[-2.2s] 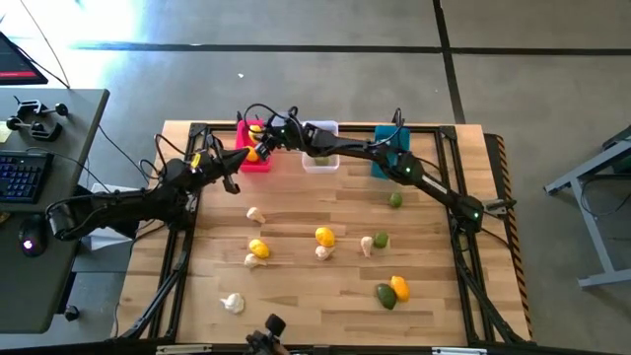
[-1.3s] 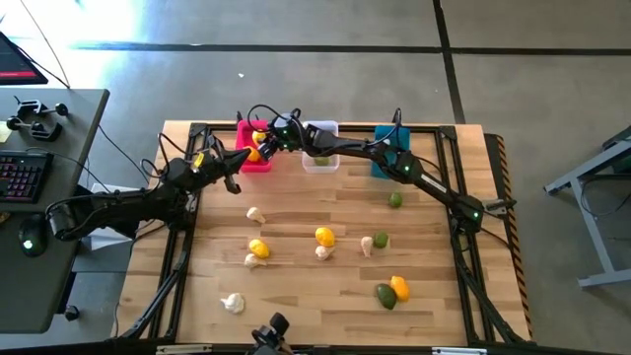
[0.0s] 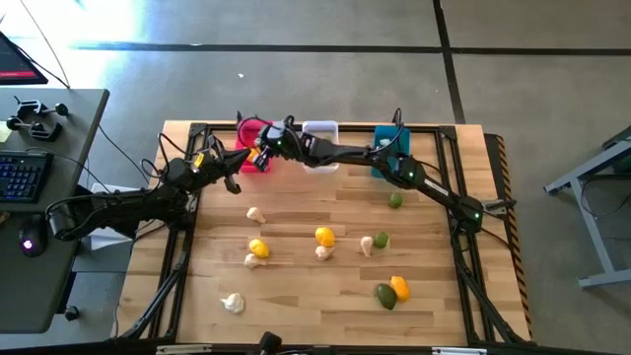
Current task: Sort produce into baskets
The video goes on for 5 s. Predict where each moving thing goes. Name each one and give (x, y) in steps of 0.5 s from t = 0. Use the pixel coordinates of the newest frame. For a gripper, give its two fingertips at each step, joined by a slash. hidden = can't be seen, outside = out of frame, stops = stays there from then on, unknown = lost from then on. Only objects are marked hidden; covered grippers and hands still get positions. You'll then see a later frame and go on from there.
white garlic bulb: (323, 252) (323, 252) (323, 252) (323, 252) (323, 252) (323, 252) (323, 252) (323, 250) (322, 247) (323, 234) (309, 282)
robot's left gripper: (251, 150)/(251, 150) (251, 150)/(251, 150) (265, 172)/(265, 172) (278, 199)/(278, 199) (304, 231)/(302, 237) (321, 242)/(322, 256) (316, 240)/(323, 253) (317, 241)/(324, 254) (318, 246)/(321, 253) (316, 232)/(317, 235) (307, 244)/(307, 245)
robot's right gripper: (257, 142)/(257, 142) (274, 157)/(274, 157) (322, 176)/(322, 176) (358, 181)/(358, 181) (358, 184)/(358, 184) (358, 184)/(358, 184) (358, 184)/(358, 184) (358, 183)/(358, 183) (358, 184)/(358, 184) (348, 209)/(349, 205) (342, 234)/(343, 221)

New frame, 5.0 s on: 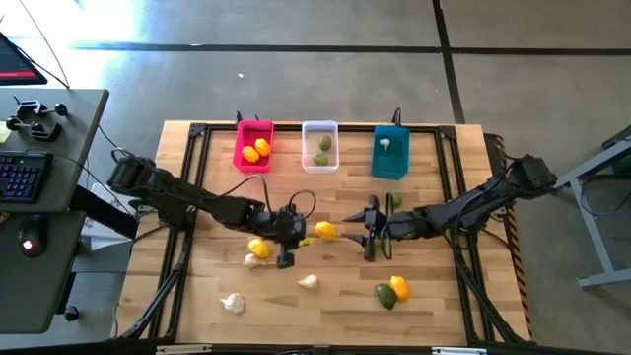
white garlic bulb: (309, 282) (296, 299) (298, 299) (303, 294) (308, 292) (313, 290) (327, 274) (337, 239) (337, 222) (336, 219) (341, 203)
robot's left gripper: (307, 244)/(307, 245) (293, 277)/(290, 285) (295, 293)/(286, 303) (308, 285)/(301, 297) (312, 279)/(305, 289) (314, 280)/(310, 287) (322, 274)/(322, 274) (333, 237)/(333, 237) (332, 221)/(332, 221) (332, 220)/(332, 221) (334, 209)/(332, 219)
robot's right gripper: (342, 234)/(343, 221) (340, 231)/(342, 219) (341, 235)/(343, 222) (344, 237)/(347, 225) (344, 237)/(347, 225) (344, 238)/(347, 225) (344, 247)/(346, 234) (337, 247)/(341, 225) (333, 231)/(335, 209) (334, 223)/(335, 212) (334, 218)/(335, 210)

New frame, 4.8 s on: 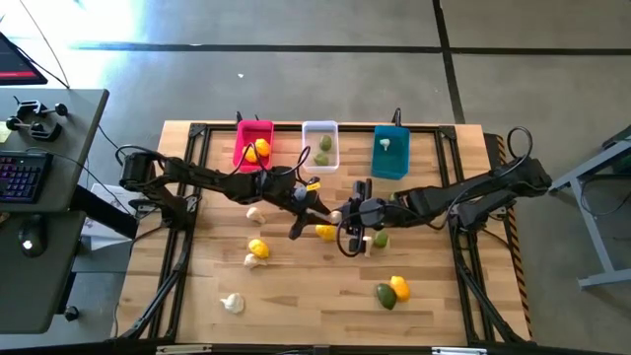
white garlic bulb: (335, 218) (350, 180) (365, 147) (381, 136) hidden hidden hidden (398, 148) hidden hidden (398, 148)
robot's left gripper: (333, 217)/(331, 223) (334, 202)/(331, 214) (323, 199)/(321, 211) (323, 196)/(320, 208) (323, 196)/(320, 208) (323, 196)/(320, 208) (322, 197)/(320, 209) (322, 198)/(320, 209) (322, 199)/(320, 209) (321, 198)/(320, 203) (321, 200)/(321, 200)
robot's right gripper: (334, 220)/(334, 212) (343, 197)/(345, 189) (366, 143)/(371, 137) (388, 117)/(394, 113) (388, 128)/(394, 125) (389, 142)/(395, 139) (389, 146)/(397, 140) (383, 144)/(394, 136) (371, 137)/(372, 136) (365, 149)/(365, 149) (360, 153)/(360, 153)

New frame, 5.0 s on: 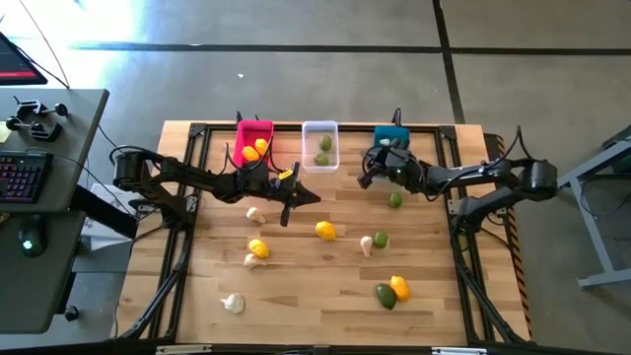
robot's left gripper: (321, 200)/(321, 200) (324, 202)/(324, 202) (320, 210)/(320, 210) (318, 218)/(318, 218) (318, 216)/(318, 216) (319, 217)/(319, 217) (317, 223)/(317, 223) (315, 228)/(315, 228) (316, 228)/(316, 228) (320, 221)/(320, 221) (321, 213)/(321, 213)
robot's right gripper: (360, 153)/(360, 153) (359, 153)/(359, 153) (359, 153)/(359, 153) (357, 159)/(357, 159) (353, 167)/(353, 167) (348, 172)/(348, 172) (345, 181)/(345, 181) (344, 184)/(344, 184) (346, 185)/(346, 184) (364, 204)/(368, 195) (373, 216)/(379, 204)

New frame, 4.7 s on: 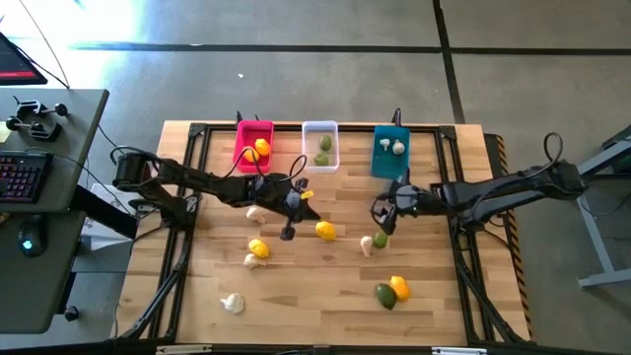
green lime: (381, 240) (381, 240) (381, 240) hidden hidden hidden hidden hidden (328, 165) (323, 149) (316, 146)
robot's left gripper: (320, 218)/(320, 218) (322, 213)/(322, 213) (321, 213)/(321, 213) (320, 214)/(320, 214) (320, 214)/(320, 214) (319, 215)/(319, 215) (319, 215)/(319, 215) (315, 213)/(315, 213) (311, 208)/(311, 208) stops
robot's right gripper: (370, 210)/(376, 199) (376, 225)/(381, 213) (380, 238)/(384, 223) (381, 245)/(386, 230) (381, 244)/(385, 229) (378, 247)/(383, 230) (377, 249)/(380, 232) (379, 245)/(380, 236) (329, 184)/(333, 175) (321, 151)/(326, 145) (310, 147)/(315, 141)

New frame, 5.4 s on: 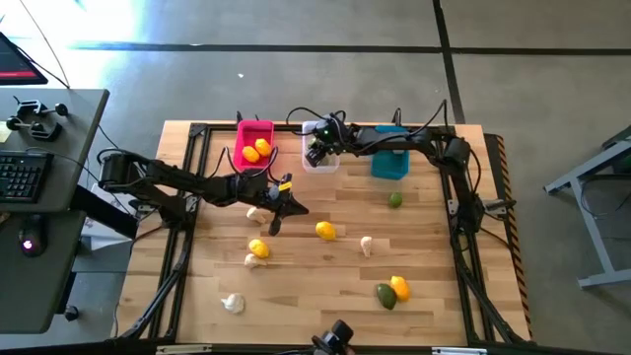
white garlic bulb: (253, 261) (253, 261) (253, 261) (253, 261) hidden hidden (254, 271) (277, 244) (307, 214) (307, 208) (308, 207)
robot's left gripper: (309, 212)/(309, 212) (308, 212)/(308, 212) (290, 222)/(290, 222) (265, 247)/(265, 248) (251, 253)/(250, 265) (250, 253)/(250, 269) (250, 263)/(249, 272) (277, 242)/(275, 248) (310, 217)/(307, 221) (312, 212)/(309, 216) (314, 208)/(310, 212)
robot's right gripper: (310, 148)/(318, 141) (311, 146)/(319, 138) (322, 151)/(323, 150) (338, 168)/(338, 168) (339, 168)/(339, 168) (339, 167)/(339, 167) (337, 171)/(337, 171) (326, 190)/(327, 188) (318, 206)/(319, 194) (321, 214)/(320, 201) (318, 214)/(316, 201)

